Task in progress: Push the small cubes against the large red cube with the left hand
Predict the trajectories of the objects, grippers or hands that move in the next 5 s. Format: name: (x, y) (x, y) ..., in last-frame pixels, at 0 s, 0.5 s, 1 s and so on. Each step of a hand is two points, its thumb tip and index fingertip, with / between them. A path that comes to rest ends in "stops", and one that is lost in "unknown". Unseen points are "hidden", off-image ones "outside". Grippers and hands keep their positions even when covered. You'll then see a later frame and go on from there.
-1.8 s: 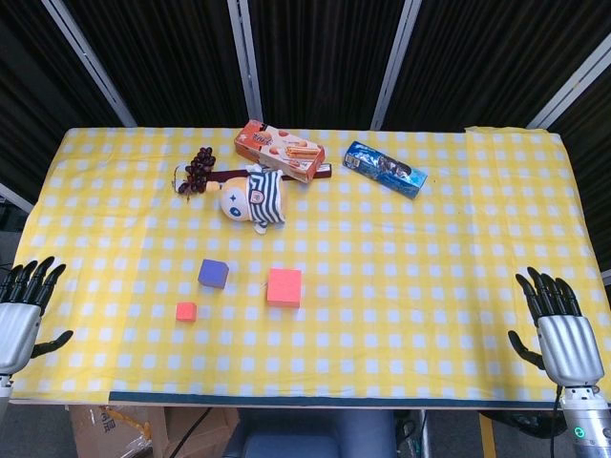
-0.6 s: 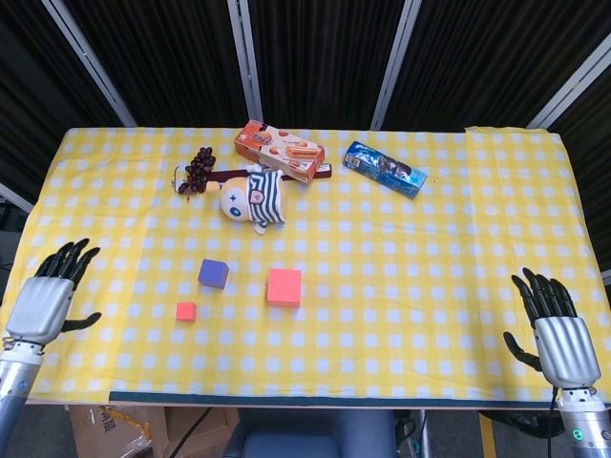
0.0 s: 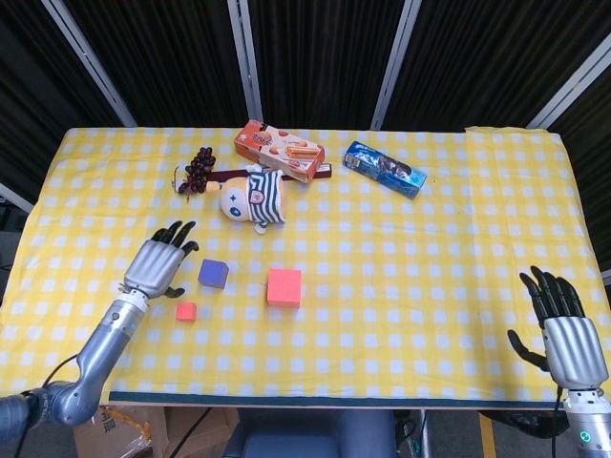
purple cube: (213, 274) (213, 274) (215, 274) (225, 278) (243, 281) (254, 284) (258, 285) stops
left robot hand: (183, 290)/(198, 248) (191, 289)/(205, 248) (202, 287)/(212, 255) (217, 288)/(224, 261) (235, 292)/(241, 265) (247, 295)/(253, 268) (252, 296)/(258, 270) (248, 305)/(259, 260) (214, 313)/(222, 269) (181, 321)/(186, 284) (176, 324)/(179, 295)

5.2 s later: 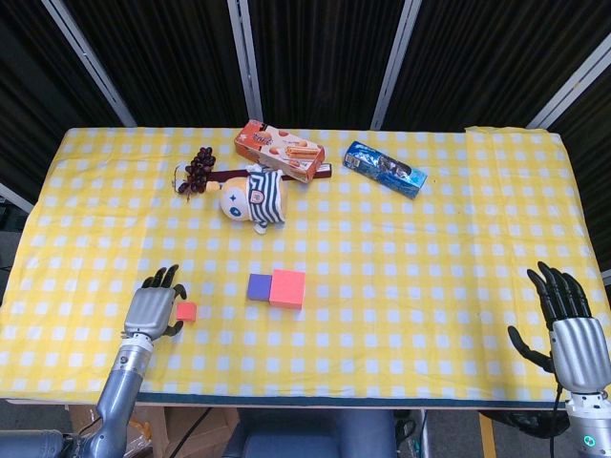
small red cube: (186, 311) (189, 311) (211, 288) (233, 281) (237, 283) (241, 285) (242, 287) (242, 287) (242, 287) (244, 287) (247, 288)
left robot hand: (181, 323)/(184, 297) (187, 321)/(190, 301) (207, 298)/(212, 277) (230, 290)/(236, 271) (234, 292)/(240, 273) (239, 294)/(244, 275) (238, 303)/(248, 260) (212, 289)/(225, 263) (212, 302)/(224, 279) (222, 305)/(234, 282) (215, 301)/(228, 277)

